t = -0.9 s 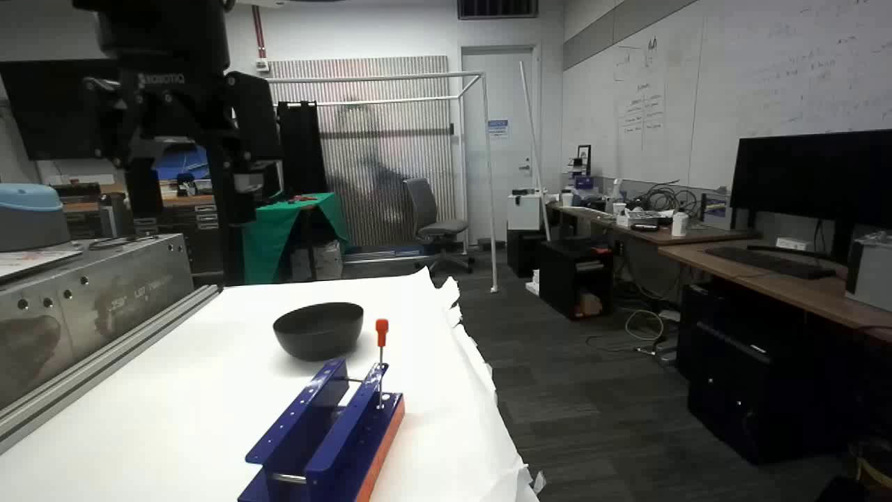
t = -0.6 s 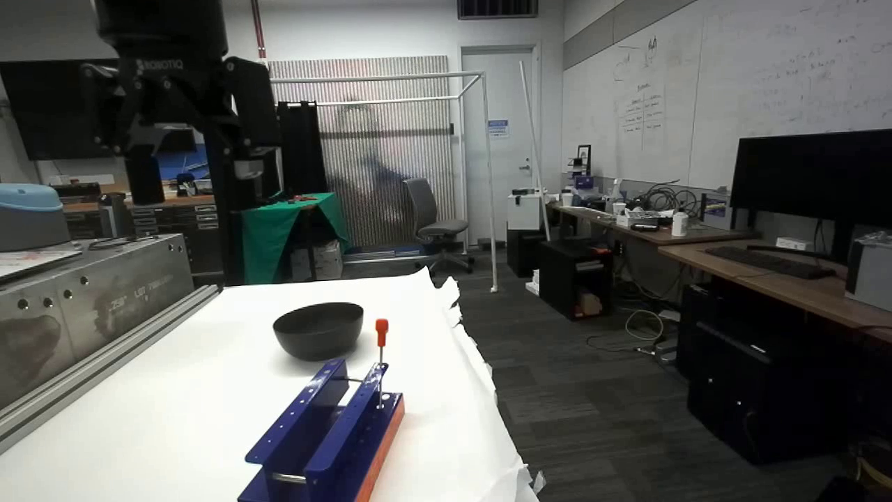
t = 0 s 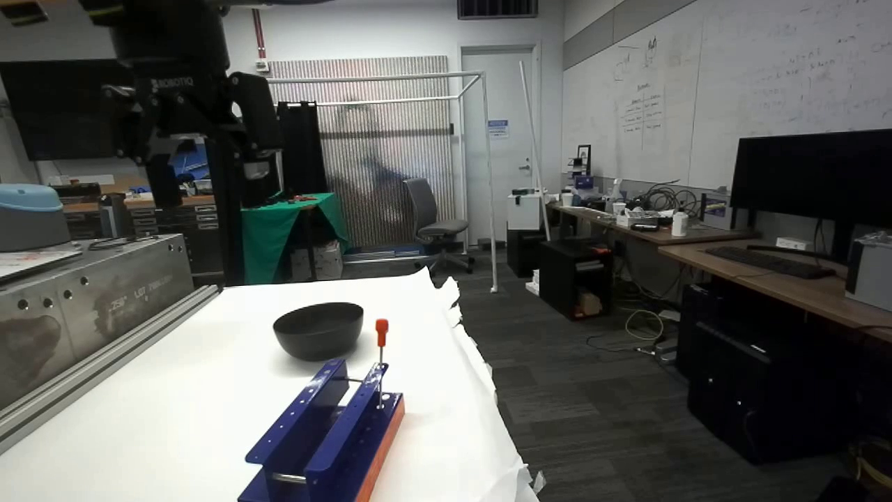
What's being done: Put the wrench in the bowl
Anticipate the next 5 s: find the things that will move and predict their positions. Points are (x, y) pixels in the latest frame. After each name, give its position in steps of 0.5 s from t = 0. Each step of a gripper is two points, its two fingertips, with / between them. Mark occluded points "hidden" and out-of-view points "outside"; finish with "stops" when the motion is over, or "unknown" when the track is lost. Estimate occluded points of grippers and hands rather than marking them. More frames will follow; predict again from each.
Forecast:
orange T-handle hex wrench: (381, 349) (381, 349) (381, 349) (381, 349) (379, 349) (368, 329) (346, 291) (321, 244) (326, 267) (338, 290) (353, 305)
gripper: (255, 207)/(177, 208) (318, 244)/(261, 250) (378, 285)/(328, 290) (408, 313)/(357, 318) (393, 338)/(363, 339) (380, 331)/(367, 331) (355, 281)/(342, 282) (323, 220)/(312, 219) (332, 259)/(324, 255) (339, 287)/(332, 280) (344, 299)/(324, 279)

